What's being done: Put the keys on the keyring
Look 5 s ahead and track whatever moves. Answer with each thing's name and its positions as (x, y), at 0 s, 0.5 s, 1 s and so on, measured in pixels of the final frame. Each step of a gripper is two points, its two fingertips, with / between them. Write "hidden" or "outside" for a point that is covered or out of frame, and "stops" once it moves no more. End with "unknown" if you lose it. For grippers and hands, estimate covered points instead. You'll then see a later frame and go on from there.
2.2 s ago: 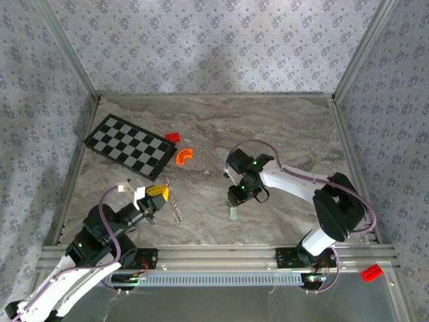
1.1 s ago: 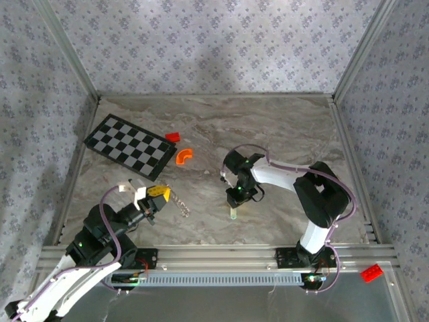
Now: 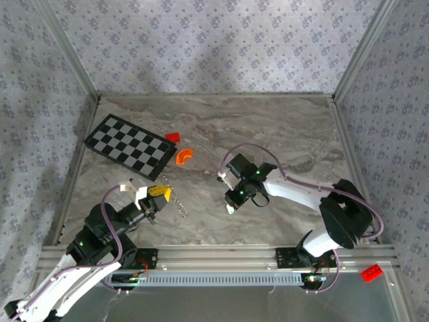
large metal keyring with small rings: (175, 197) (177, 198) (185, 204) (193, 209) (199, 211) (200, 211) (199, 211) stops
key with pale green tag: (231, 207) (221, 199) (213, 193) (210, 194) (209, 198) (207, 200) (207, 202) (206, 205) stops
robot's left gripper: (169, 188)/(169, 188) (171, 189)/(171, 189) (179, 192)/(179, 192) (186, 193)/(186, 193) (192, 196)/(192, 196) (196, 200)/(196, 200) stops
robot's right gripper: (229, 202)/(229, 202) (222, 196)/(222, 196) (213, 188)/(213, 188) (211, 189)/(211, 189) (211, 193)/(211, 193) (209, 196)/(209, 196) (209, 200)/(209, 200) stops

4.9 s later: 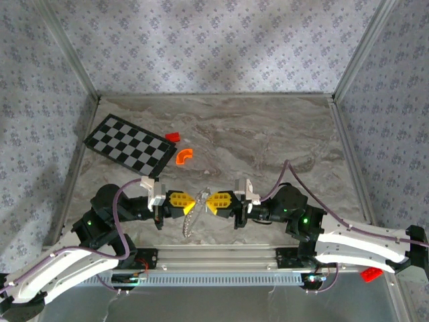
large metal keyring with small rings: (196, 212) (198, 212) (197, 211) (197, 211) (200, 210) stops
key with pale green tag: (206, 206) (205, 206) (205, 205) (210, 205) (215, 203) (212, 202) stops
robot's right gripper: (207, 202)/(207, 202) (206, 202)/(206, 202) (206, 202)/(206, 202) (214, 204)/(214, 204) (219, 199)/(219, 199) (213, 200)/(213, 200) stops

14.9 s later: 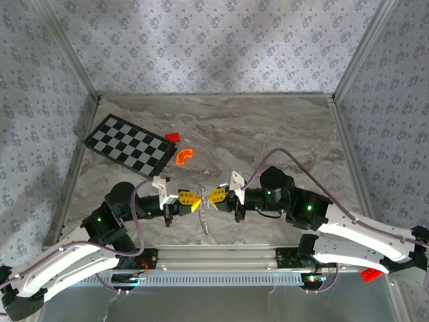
robot's right gripper: (209, 199)/(209, 199) (208, 200)/(208, 200) (208, 202)/(208, 202) (208, 204)/(208, 204) (210, 205)/(210, 204) (210, 207)/(211, 204) (213, 209)/(214, 204) (217, 207)/(221, 194) (212, 203)/(214, 194) (208, 205)/(210, 195) (206, 206)/(208, 195)

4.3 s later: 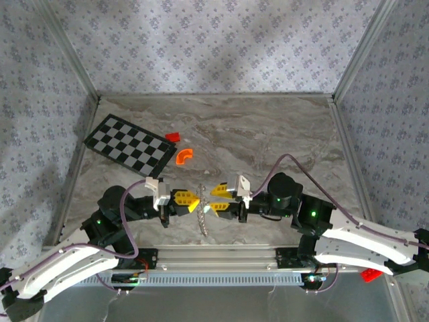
large metal keyring with small rings: (202, 209) (201, 210) (201, 210) (201, 211) (201, 211) (201, 211) (201, 211) (207, 209) (211, 212) stops
key with pale green tag: (206, 208) (206, 208) (206, 208) (206, 209) (205, 209) (205, 209) (205, 209) (211, 208) (216, 210) stops
robot's left gripper: (200, 198)/(200, 198) (200, 199)/(200, 199) (200, 199)/(200, 199) (200, 199)/(200, 199) (200, 199)/(200, 199) (200, 199)/(200, 199) (200, 199)/(200, 199) (198, 196)/(200, 201) (200, 193)/(202, 201) (205, 196)/(206, 203) (206, 197)/(207, 203)
robot's right gripper: (209, 205)/(211, 194) (206, 206)/(208, 195) (208, 205)/(210, 195) (207, 203)/(208, 195) (205, 204)/(207, 196) (204, 204)/(205, 198) (204, 201)/(204, 201) (210, 201)/(210, 201) (215, 203)/(215, 203) stops

